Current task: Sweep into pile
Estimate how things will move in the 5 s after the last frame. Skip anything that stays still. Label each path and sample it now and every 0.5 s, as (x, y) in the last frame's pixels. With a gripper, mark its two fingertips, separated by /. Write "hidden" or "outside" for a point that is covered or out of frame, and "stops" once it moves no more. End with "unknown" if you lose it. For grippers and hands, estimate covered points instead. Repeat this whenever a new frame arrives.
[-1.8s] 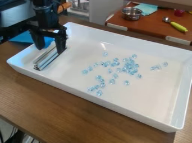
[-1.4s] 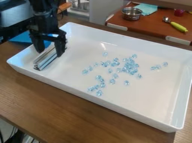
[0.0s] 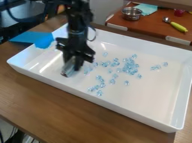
silver aluminum bar: (74, 62) (96, 67) (116, 71) (140, 76) (128, 63) (100, 52) (88, 58) (99, 59) (114, 61) (118, 57) (115, 48)
blue translucent beads: (120, 70) (123, 71) (132, 74) (145, 77) (149, 78) (149, 78) (149, 78) (149, 78) (150, 78) (152, 79) (155, 80)
black robot gripper: (67, 67)/(76, 70) (89, 72)/(99, 75) (110, 75)/(120, 79) (132, 81)/(144, 85) (120, 68)/(132, 72) (92, 57)/(102, 60) (80, 63)/(90, 66) (93, 63)/(102, 67) (107, 65)/(117, 69) (111, 61)/(121, 65) (108, 51)/(118, 54)

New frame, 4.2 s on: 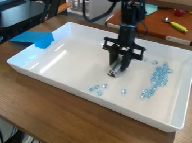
silver aluminum bar: (119, 63) (117, 53) (114, 44) (100, 53) (85, 69) (89, 72) (100, 75) (118, 77) (141, 82) (131, 75) (114, 68)
blue translucent beads: (150, 78) (153, 79) (156, 81) (157, 81) (157, 81) (157, 81) (158, 81) (159, 82) (163, 83) (165, 84) (166, 85)
black robot gripper: (112, 67)/(122, 71) (109, 57)/(120, 61) (106, 47)/(117, 50) (92, 57)/(102, 60) (77, 74)/(87, 78) (81, 78)/(91, 82) (93, 81)/(104, 85) (111, 82)/(123, 86) (133, 87)/(145, 91) (124, 80)/(136, 84) (107, 74)/(119, 77)

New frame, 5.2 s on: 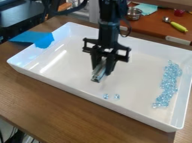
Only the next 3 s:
silver aluminum bar: (103, 66) (102, 78) (123, 83) (150, 85) (142, 78) (101, 59) (68, 53)
blue translucent beads: (166, 85) (166, 85) (167, 86) (168, 86) (169, 87) stops
black robot gripper: (96, 71)/(107, 75) (94, 85)/(106, 89) (114, 89)/(127, 94) (141, 91)/(154, 95) (134, 84)/(147, 89) (95, 65)/(106, 68) (59, 59)/(69, 62)

